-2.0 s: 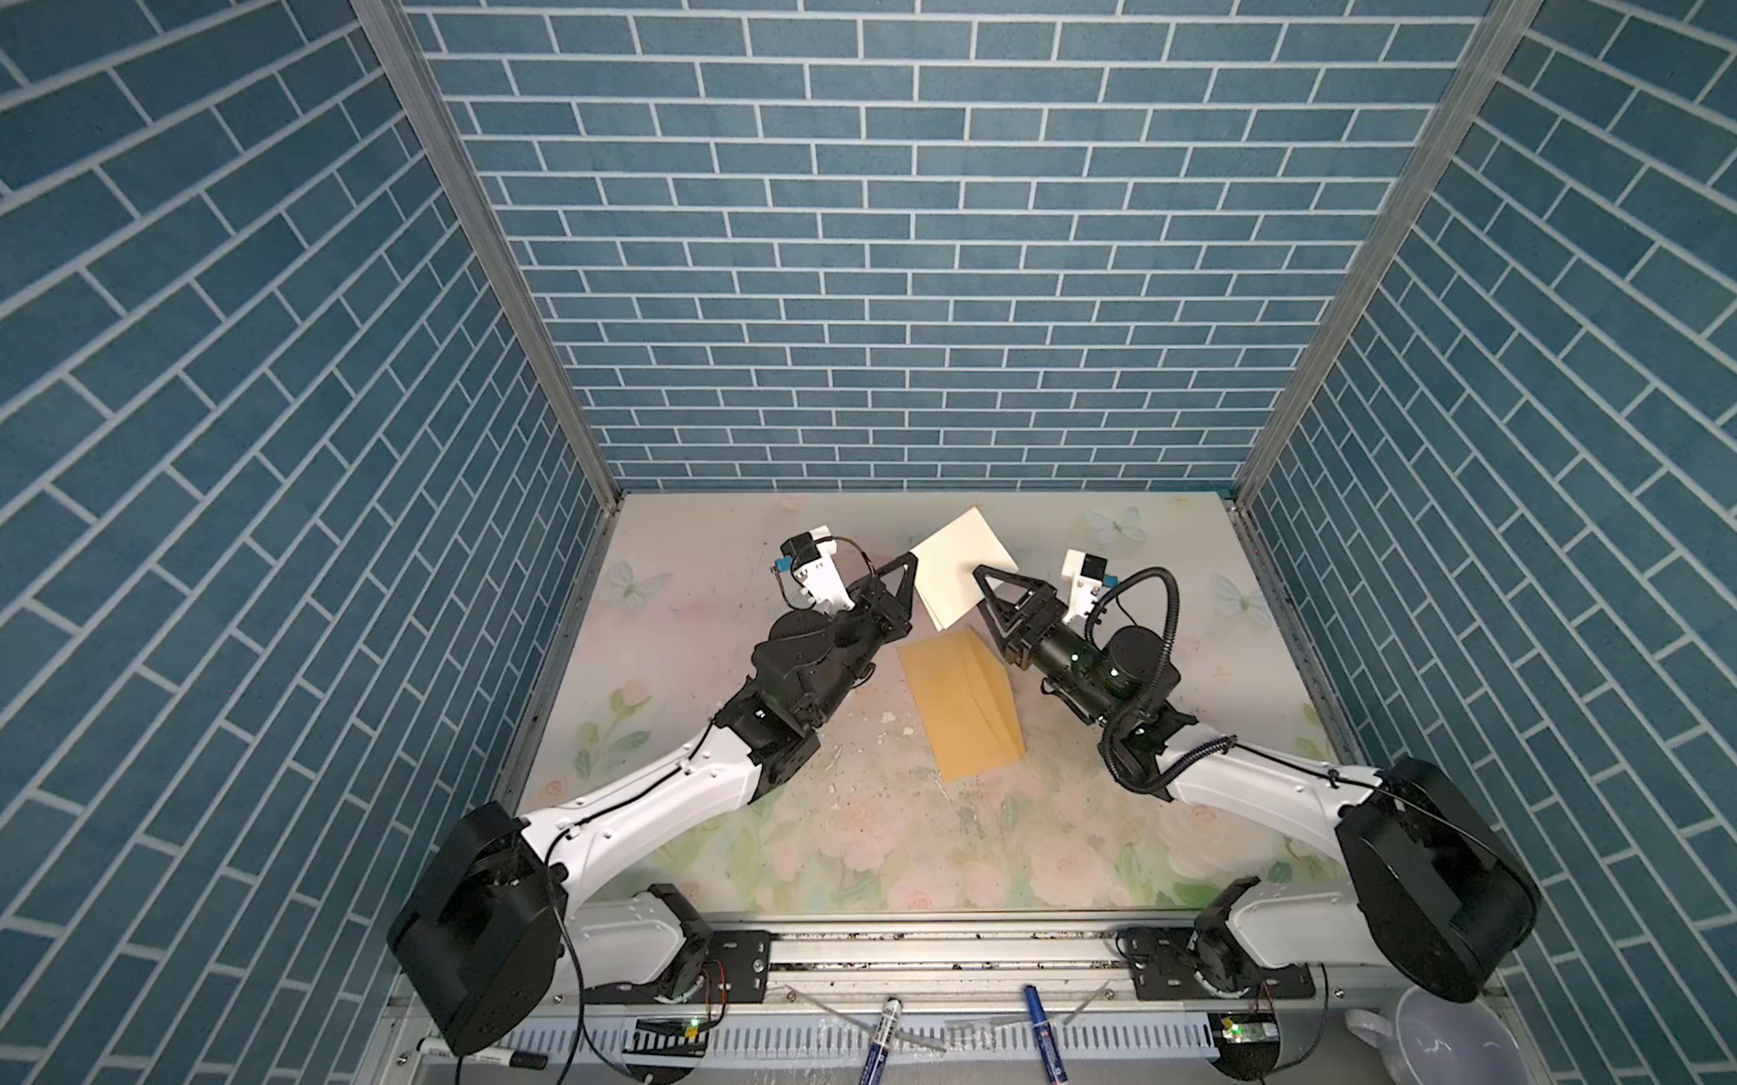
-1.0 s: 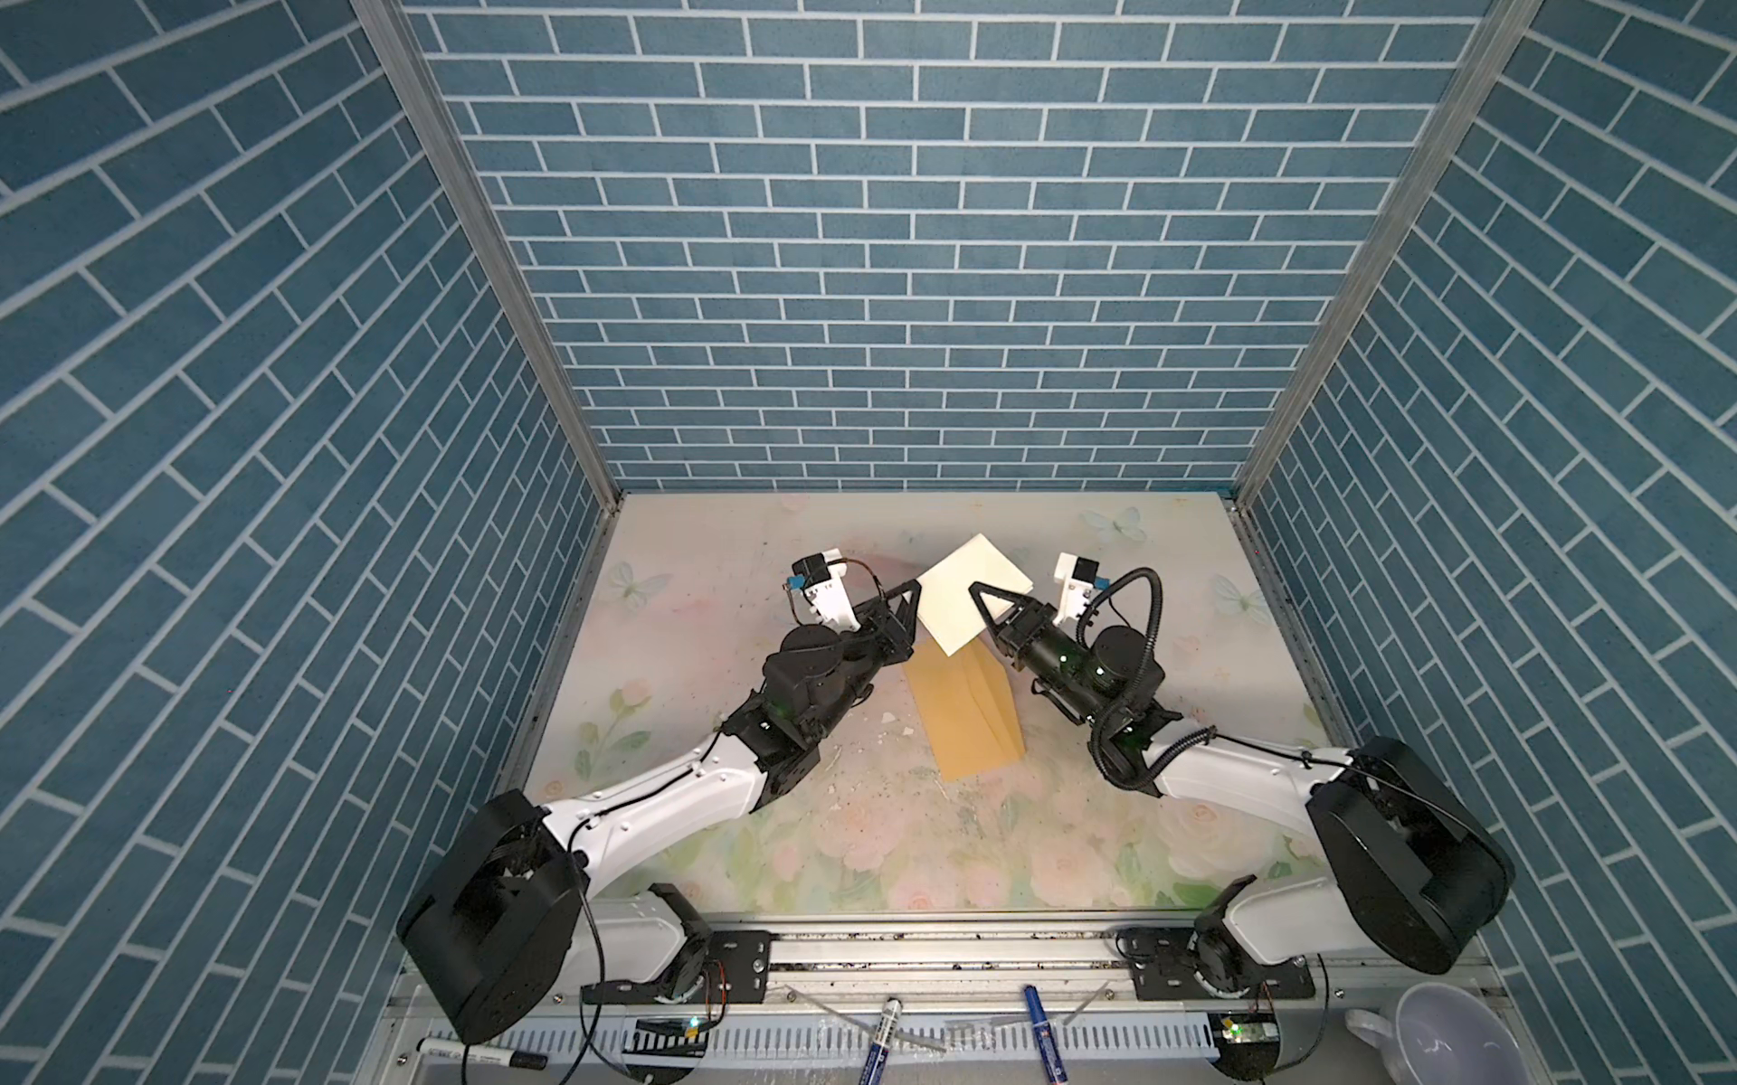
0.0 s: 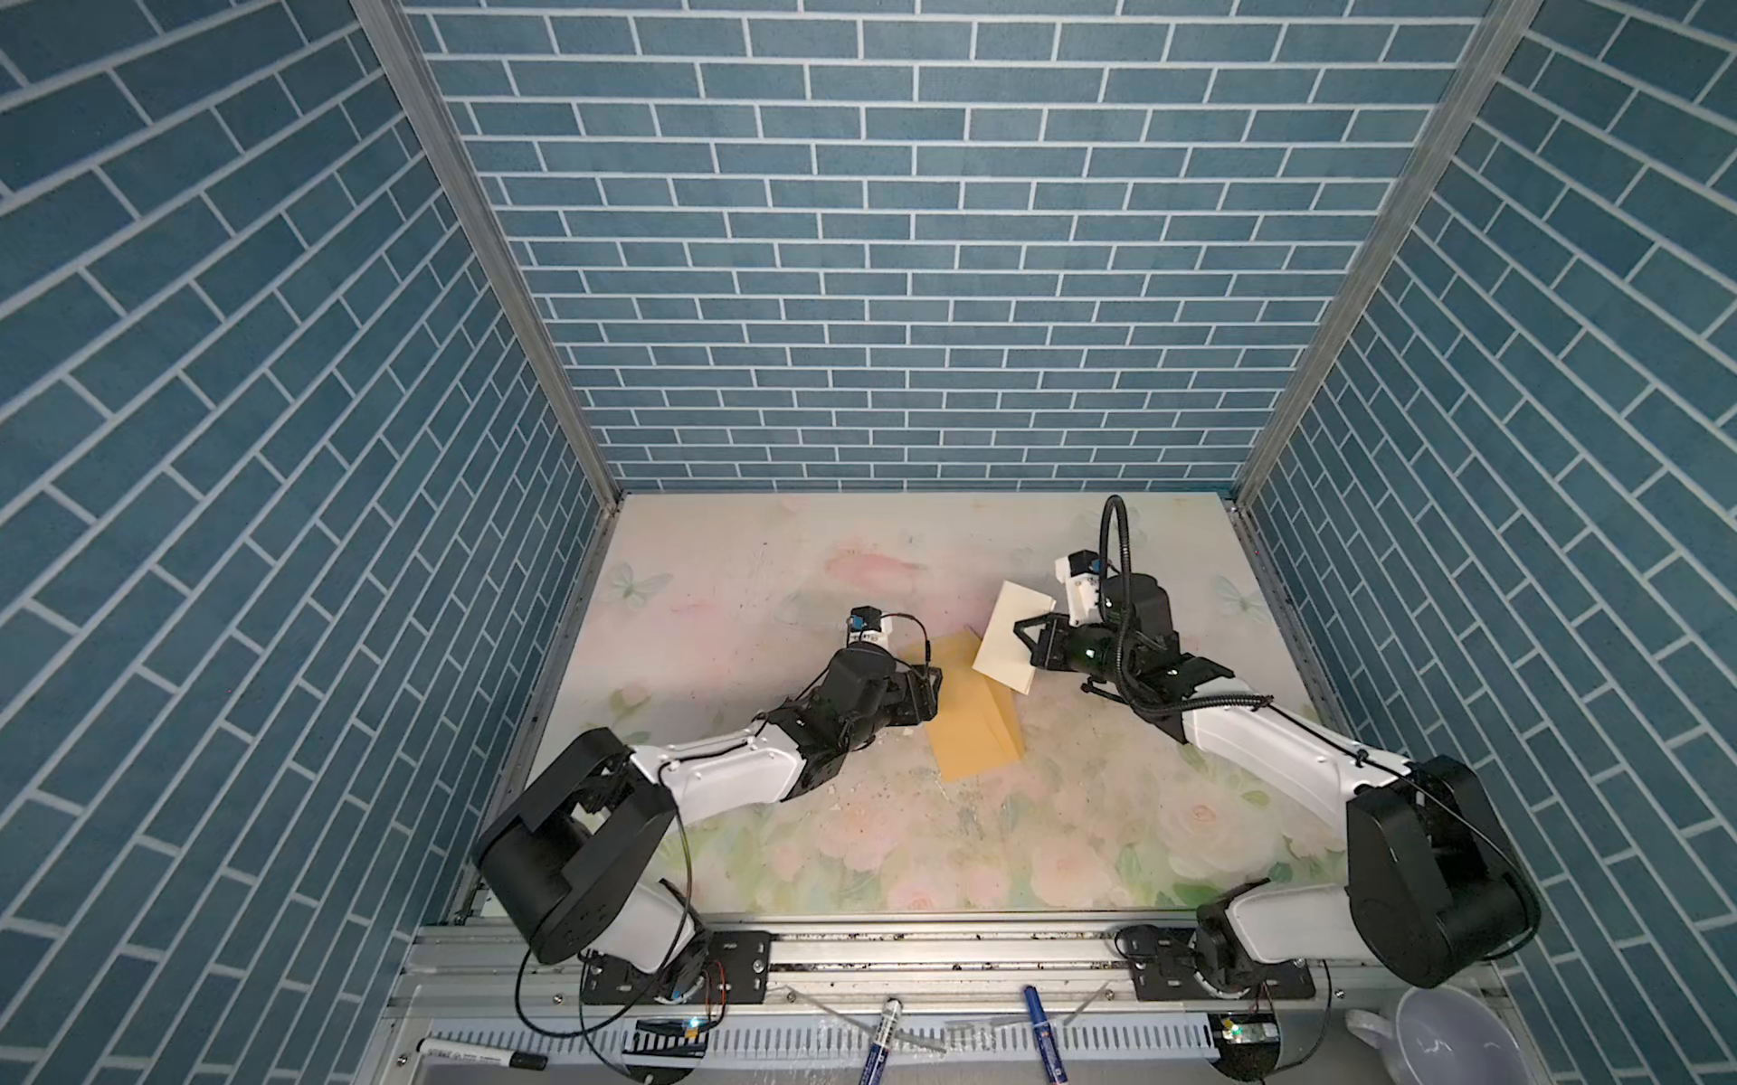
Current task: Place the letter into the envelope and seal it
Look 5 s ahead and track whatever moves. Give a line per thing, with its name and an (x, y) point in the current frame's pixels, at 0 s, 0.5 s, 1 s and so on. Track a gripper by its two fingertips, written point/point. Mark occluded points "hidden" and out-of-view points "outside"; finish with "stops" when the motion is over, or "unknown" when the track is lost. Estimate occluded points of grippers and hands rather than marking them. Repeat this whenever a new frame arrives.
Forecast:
cream folded letter: (1015, 637) (1020, 646) (1018, 651) (1015, 657) (1011, 664) (1005, 669) stops
robot's right gripper: (1017, 626)/(1018, 627) (1022, 635)/(1023, 635) (1027, 642)/(1028, 642) (1025, 645)/(1026, 645) (1018, 653)/(1019, 653) (1011, 660)/(1012, 660) (1007, 663)/(1008, 663) (1007, 668)/(1008, 668) (1005, 671)/(1033, 668) (1018, 652)/(1046, 652) (1023, 645)/(1038, 647)

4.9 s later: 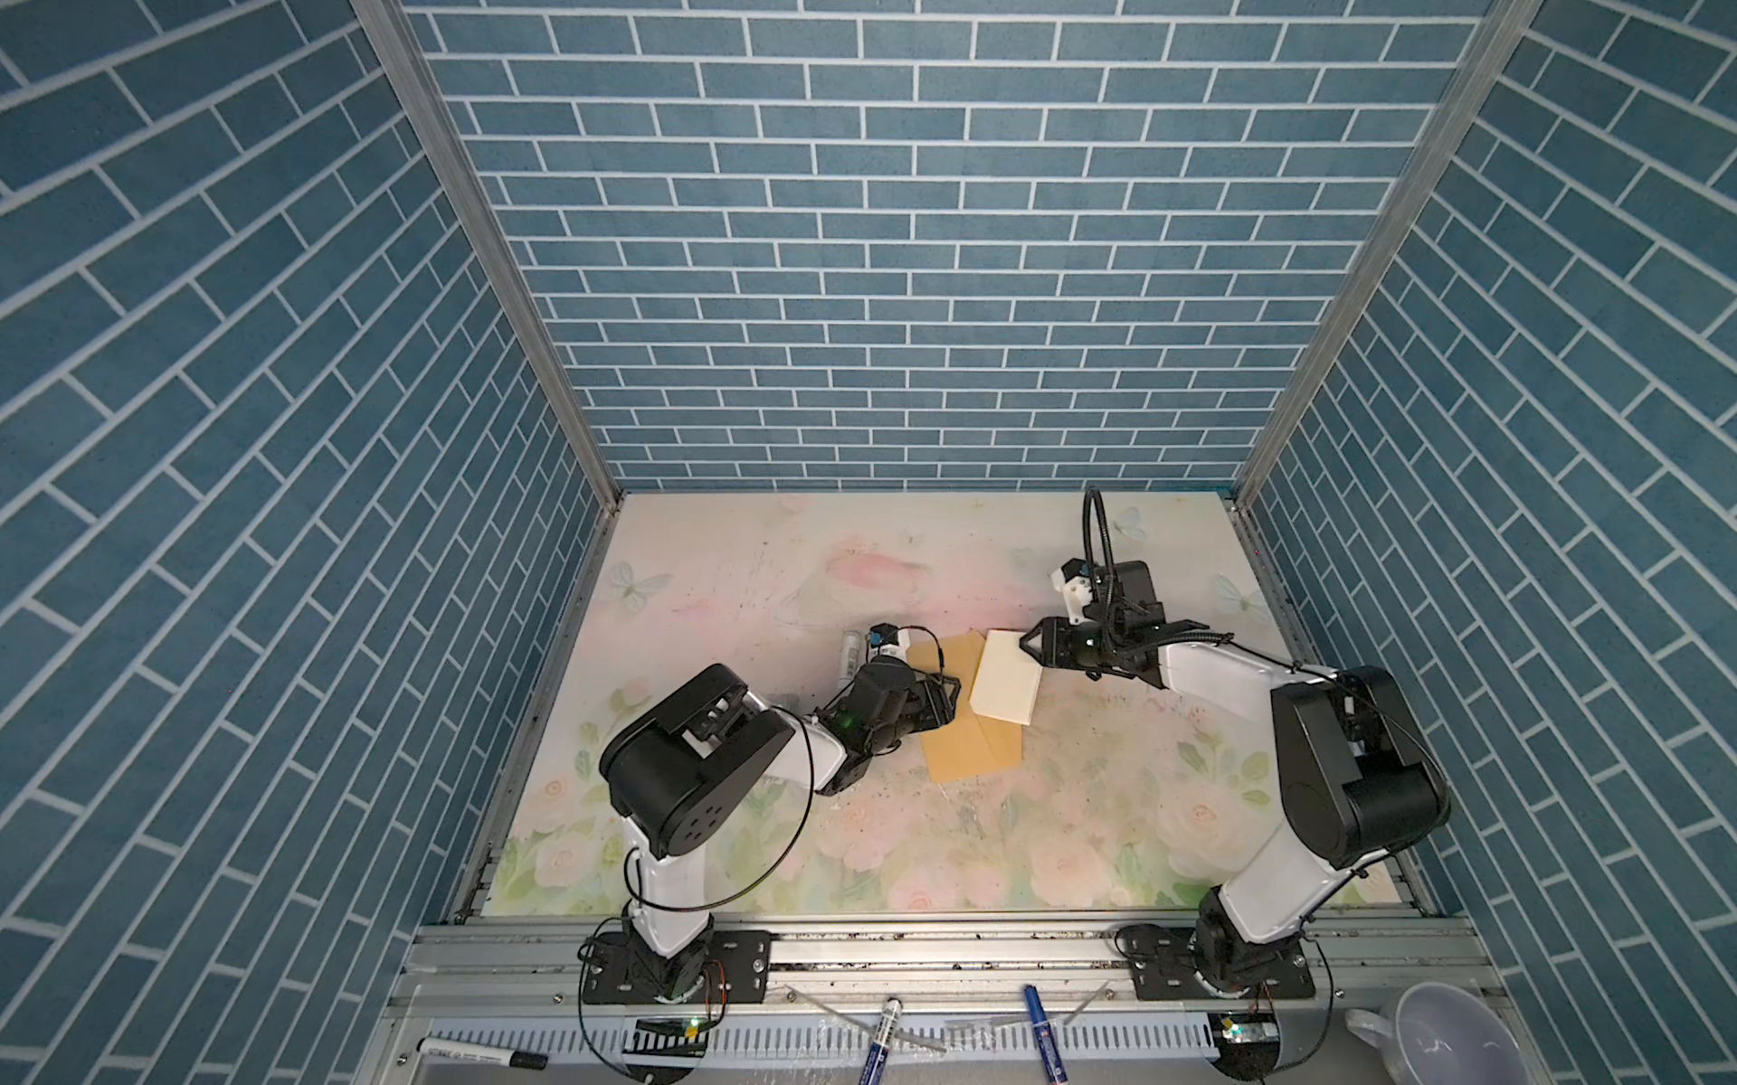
cream folded letter: (1007, 678) (1002, 677) (999, 680) (993, 685) (987, 690) stops
robot's left gripper: (927, 692)/(959, 685) (928, 691)/(960, 684) (929, 690)/(961, 683) (930, 690)/(961, 682) (931, 689)/(962, 681) (931, 688)/(962, 681) (931, 688)/(962, 681) (931, 689)/(963, 681) (928, 689)/(963, 681) (911, 692)/(952, 684) (892, 696)/(938, 688)
robot's right gripper: (1021, 643)/(1041, 645) (1026, 649)/(1026, 649) (1019, 651)/(1020, 651) (1009, 657)/(1010, 657) (995, 661)/(996, 661) (989, 668)/(994, 667) (996, 641)/(1020, 639) (987, 662)/(1016, 663) (985, 678)/(1014, 680) (986, 691)/(1014, 693) (989, 661)/(1019, 662)

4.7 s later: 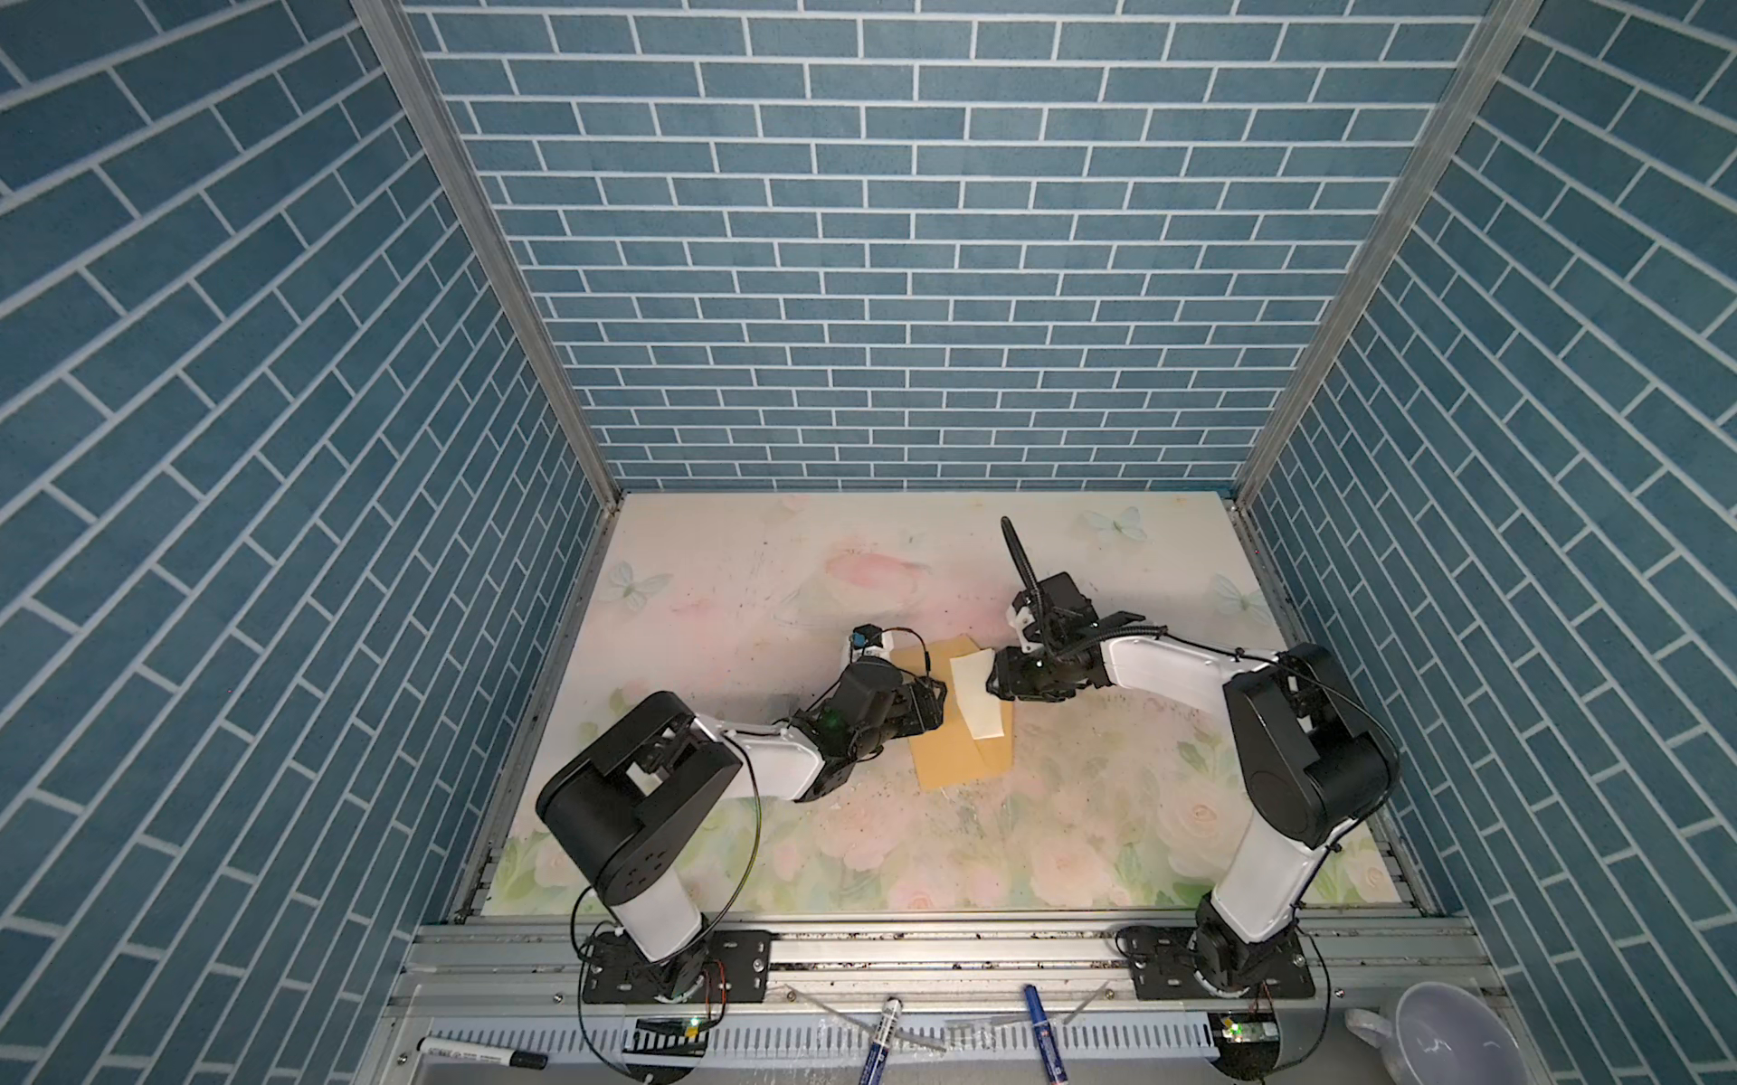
robot's left gripper: (901, 696)/(944, 688) (886, 703)/(935, 693) (887, 709)/(933, 699) (901, 702)/(935, 694) (905, 700)/(934, 693) (908, 695)/(936, 688) (909, 693)/(937, 685) (909, 691)/(937, 684) (906, 692)/(943, 685) (940, 641)/(1001, 644) (973, 669)/(1032, 678)
robot's right gripper: (987, 688)/(1016, 690) (980, 667)/(1011, 668) (977, 691)/(1008, 691) (975, 699)/(1004, 699) (971, 700)/(994, 701) (964, 696)/(986, 697) (953, 693)/(975, 694) (947, 691)/(969, 691) (953, 683)/(982, 681) (1045, 626)/(1088, 626) (1085, 642)/(1134, 648)

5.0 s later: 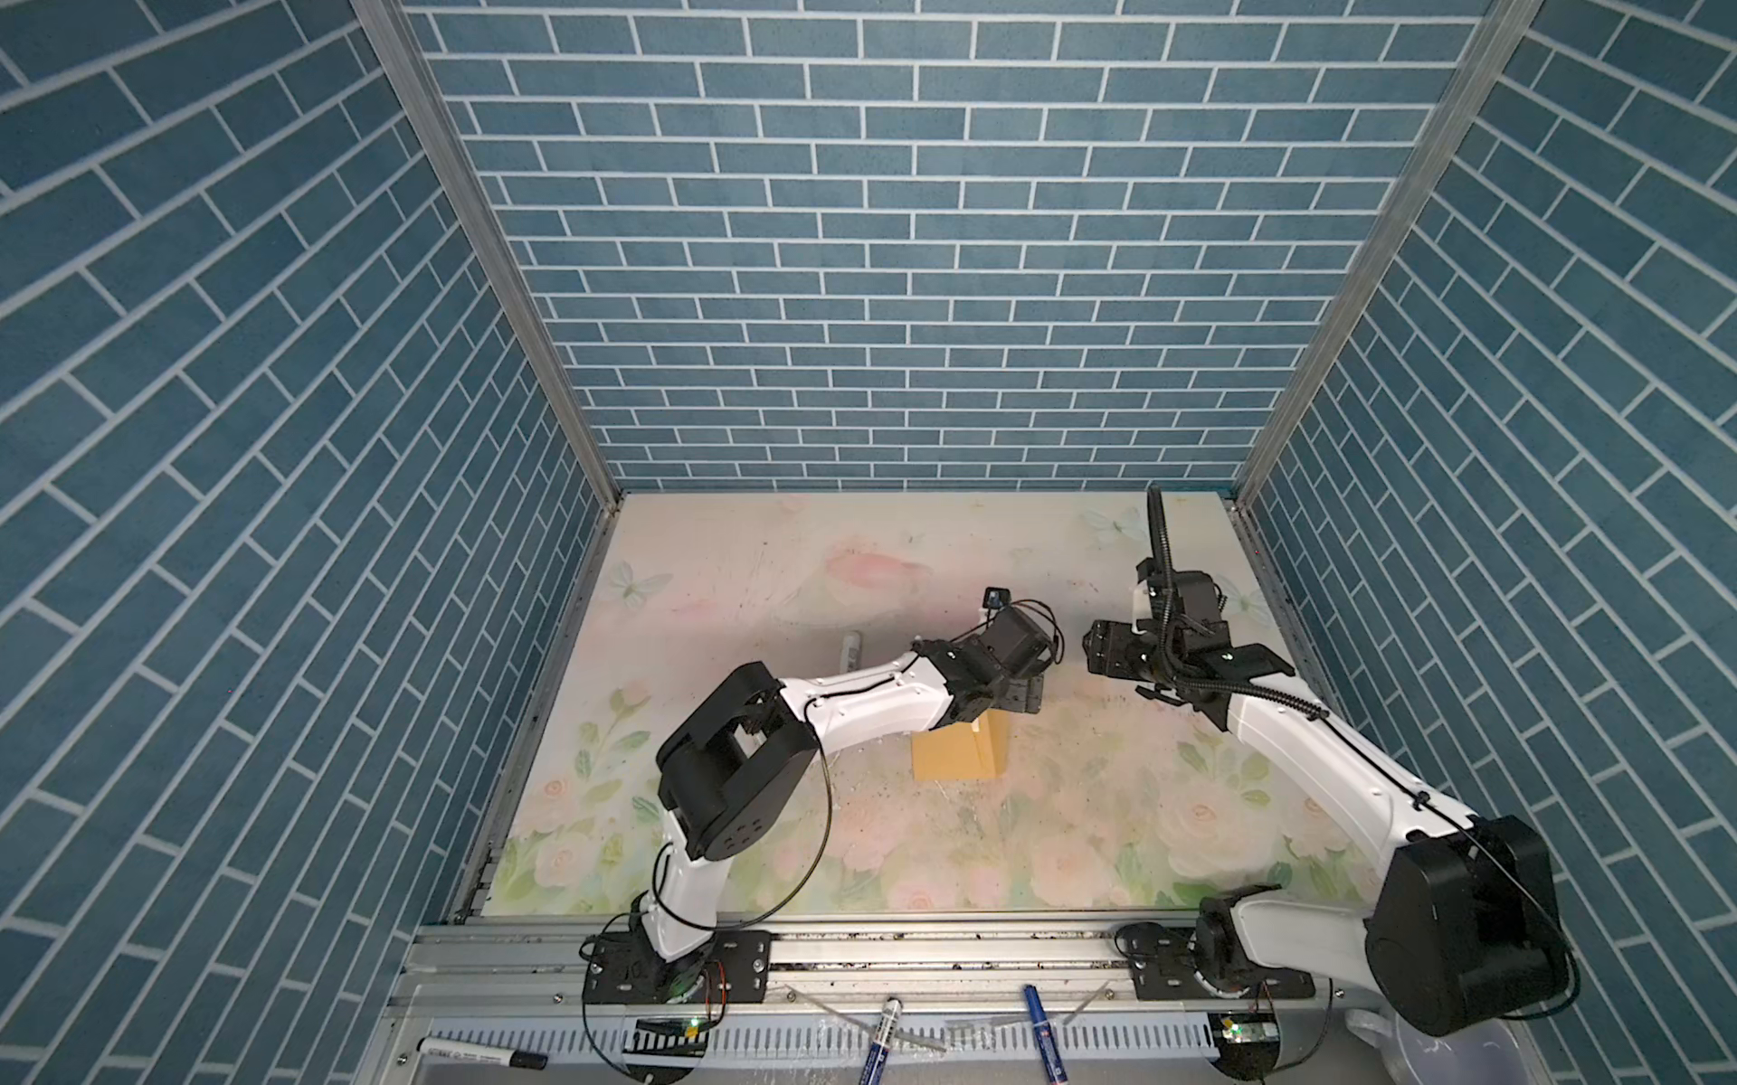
robot's left gripper: (973, 669)/(1032, 678) (983, 679)/(1019, 687) (1002, 673)/(1007, 674) (1023, 613)/(1024, 614) (1013, 665)/(1013, 666) (1010, 707)/(1010, 708) (1005, 710)/(1007, 739) (999, 671)/(1024, 705) (1007, 676)/(1014, 681) (1001, 705)/(1003, 707) (998, 721)/(999, 722)
robot's right gripper: (1085, 642)/(1134, 648) (1086, 647)/(1135, 654) (1089, 648)/(1138, 654) (1114, 645)/(1164, 655) (1129, 645)/(1179, 660) (1101, 646)/(1145, 658) (1075, 650)/(1114, 661) (1061, 658)/(1079, 665) (1040, 651)/(1044, 653) (1037, 667)/(1038, 668) (1036, 670)/(1037, 671)

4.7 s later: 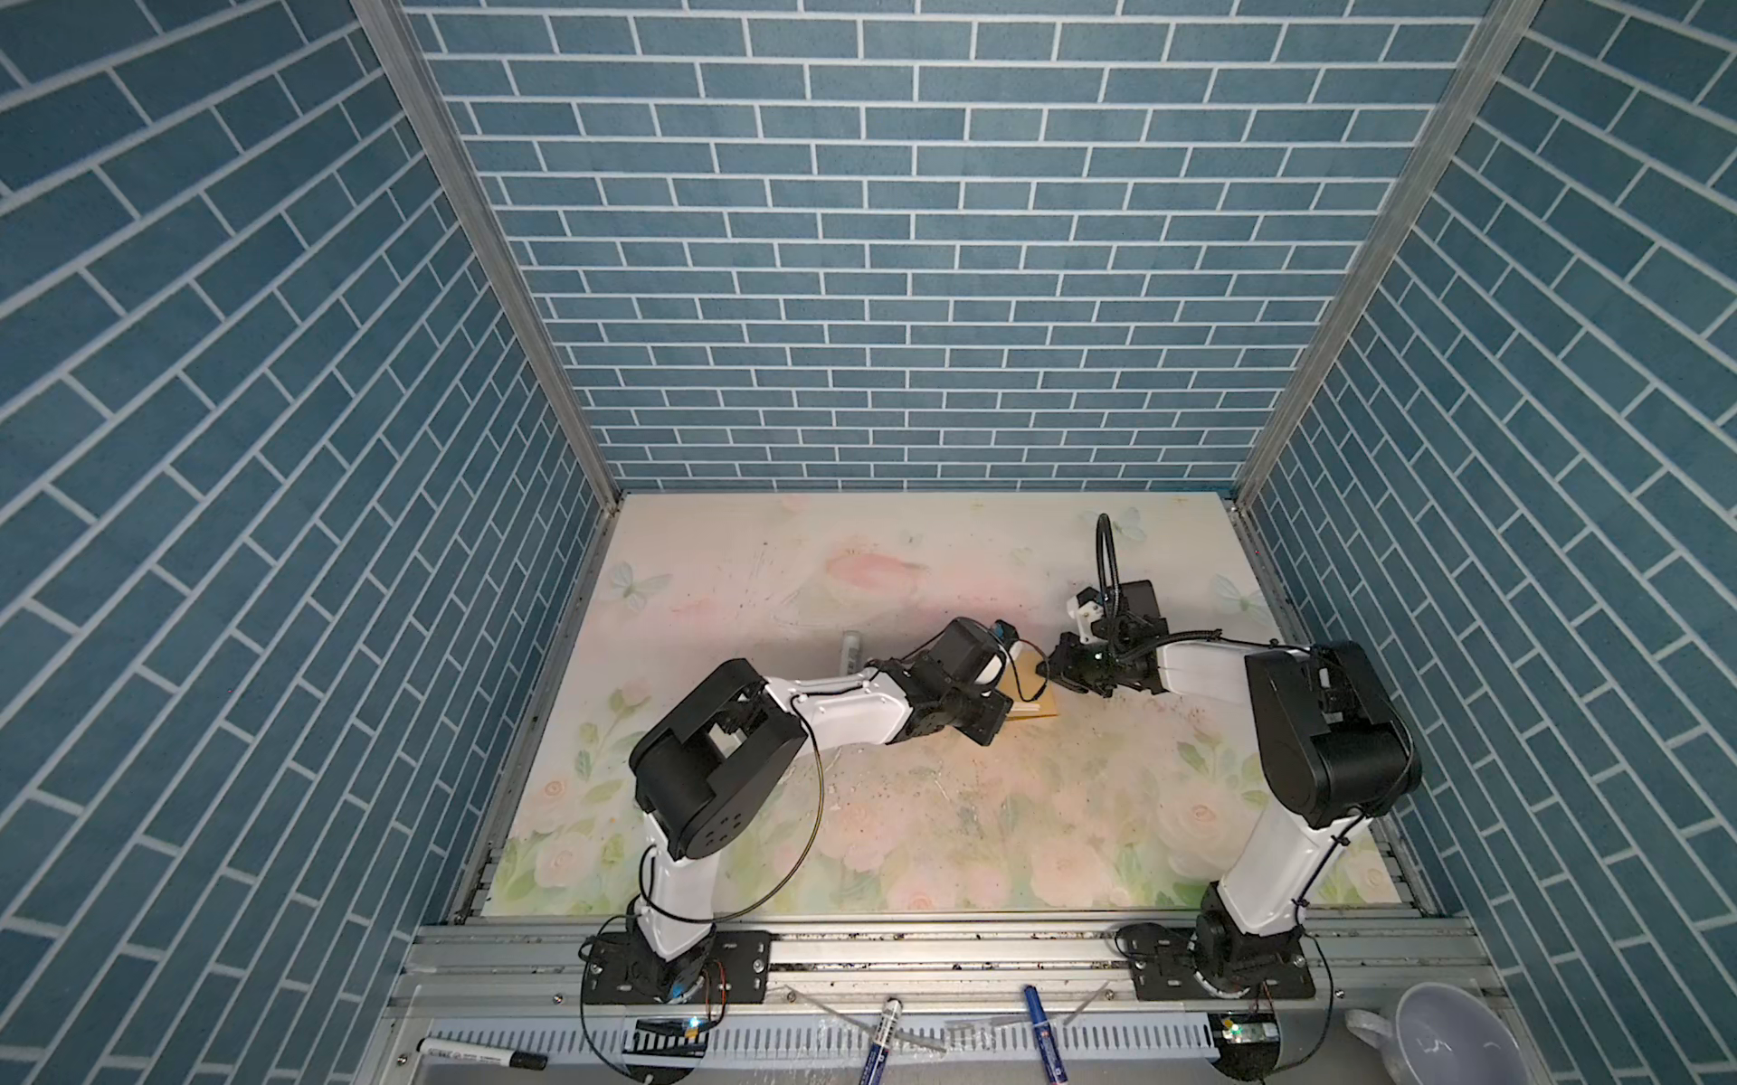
small translucent glue cap: (852, 637) (852, 637) (852, 637) (852, 637) (852, 637) hidden hidden hidden hidden (874, 618) (899, 627)
robot's left gripper: (1001, 709)/(1001, 709) (998, 731)/(999, 732) (994, 738)/(995, 738) (994, 735)/(995, 736) (976, 680)/(988, 687) (875, 637)/(915, 655) (825, 663)/(880, 678) (830, 670)/(868, 678) (845, 666)/(860, 669) (857, 644)/(873, 649) (880, 654)/(894, 665)
robot's right gripper: (1036, 670)/(1037, 670) (1036, 670)/(1037, 671) (1036, 670)/(1037, 671) (1036, 670)/(1037, 671) (1034, 669)/(1038, 671) (1031, 636)/(1054, 644) (1046, 615)/(1081, 620) (1046, 622)/(1082, 628) (1046, 623)/(1082, 628) (1036, 626)/(1070, 630) (963, 608)/(992, 601)

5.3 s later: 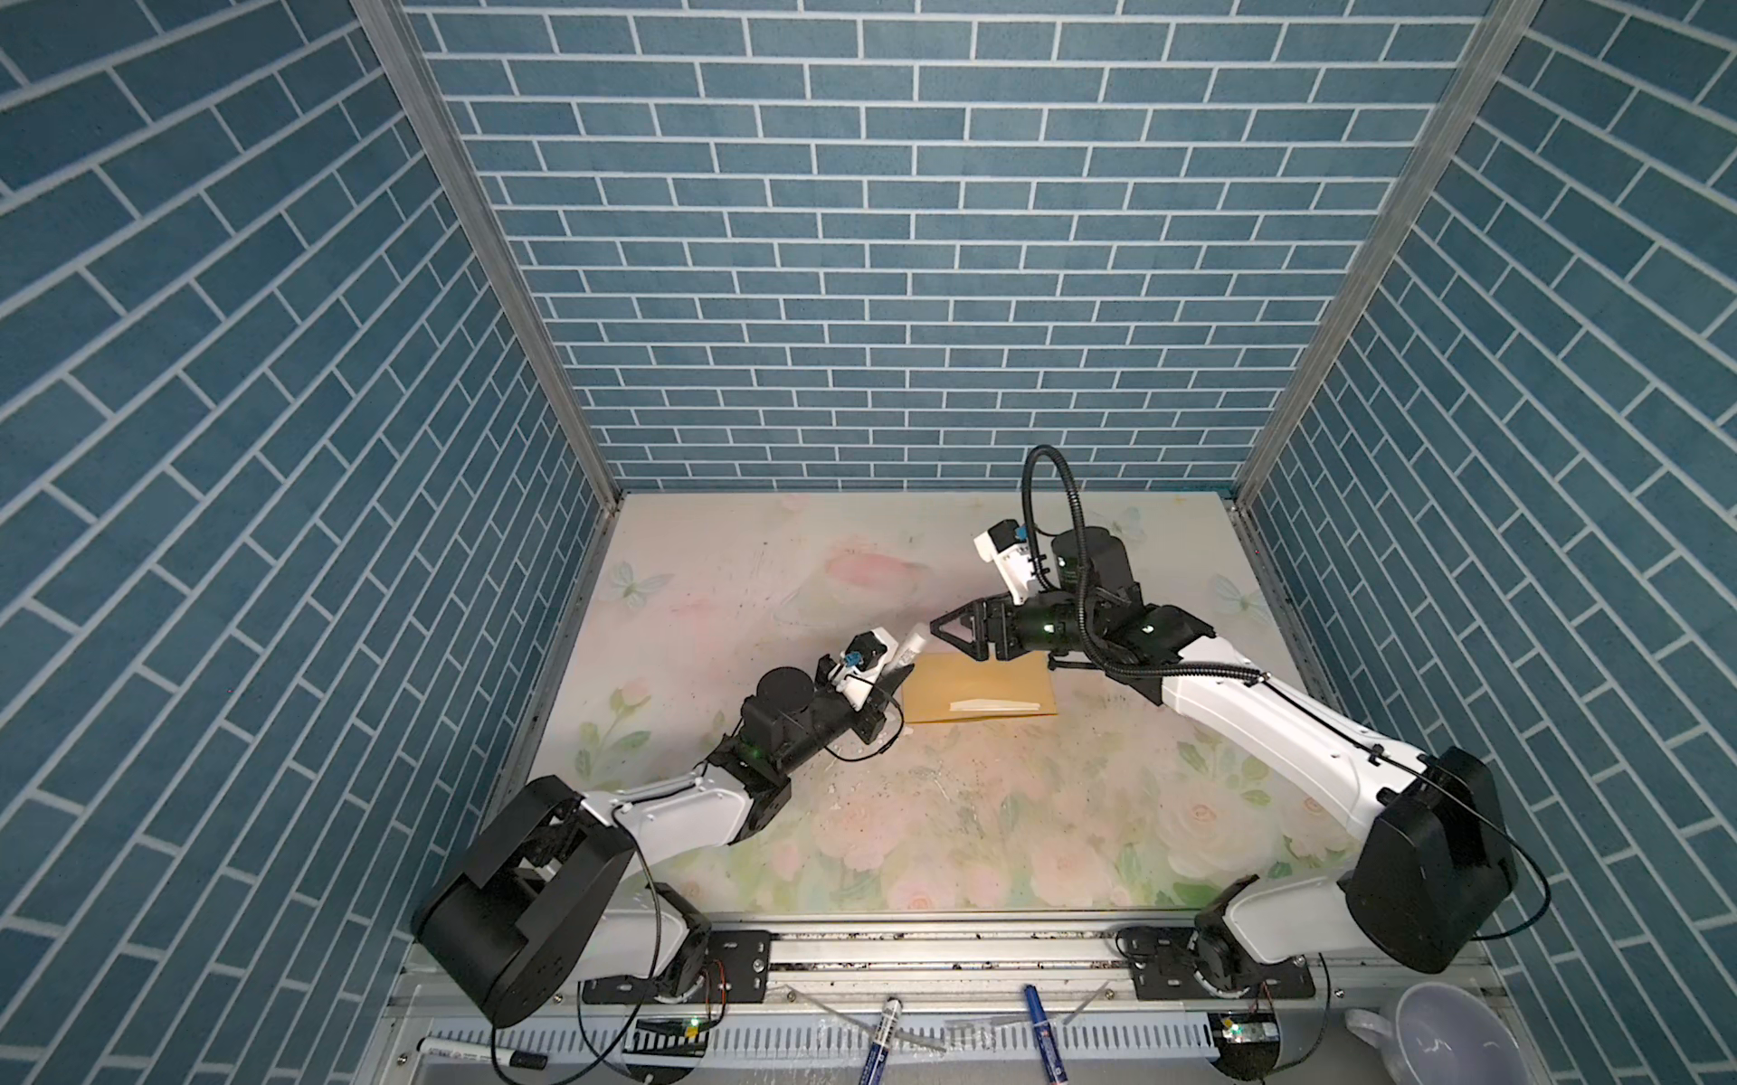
small translucent glue cap: (920, 635) (925, 640) (932, 631) (939, 623) (953, 610) hidden hidden hidden hidden hidden hidden
robot's right gripper: (932, 627)/(960, 620) (921, 633)/(941, 628) (920, 634)/(928, 632) (924, 631)/(933, 630) (947, 610)/(955, 609) (1035, 588)/(1048, 587) (1079, 610)/(1094, 610) (1082, 612)/(1096, 613) (1076, 626)/(1096, 627) (1069, 606)/(1110, 610) (990, 606)/(1028, 595)

